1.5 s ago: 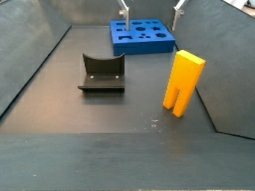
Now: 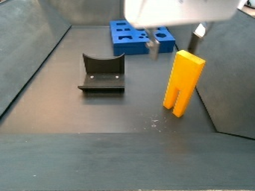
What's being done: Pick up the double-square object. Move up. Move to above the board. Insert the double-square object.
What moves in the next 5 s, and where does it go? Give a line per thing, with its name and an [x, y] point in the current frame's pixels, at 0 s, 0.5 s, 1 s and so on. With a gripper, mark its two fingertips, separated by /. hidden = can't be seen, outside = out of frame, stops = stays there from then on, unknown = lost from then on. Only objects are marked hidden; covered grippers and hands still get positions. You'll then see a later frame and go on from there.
yellow double-square peg: [183, 82] [184, 81] [184, 81] [185, 78] [186, 74] [188, 61] [183, 46] [182, 31] [183, 16] [179, 6] [167, 4]
gripper: [155, 58]/[188, 52] [178, 73]/[197, 68] [179, 70]/[193, 67] [179, 68]/[193, 64] [181, 62]/[195, 59] [183, 47]/[198, 44] [178, 29]/[193, 27] [176, 10]/[192, 9] outside outside outside

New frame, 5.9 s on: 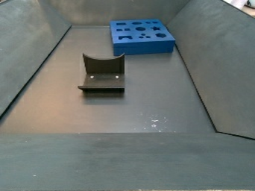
yellow double-square peg: hidden hidden hidden [130, 2] [130, 4] [129, 4] [126, 4] [124, 4] [122, 5] [121, 7] [121, 8]

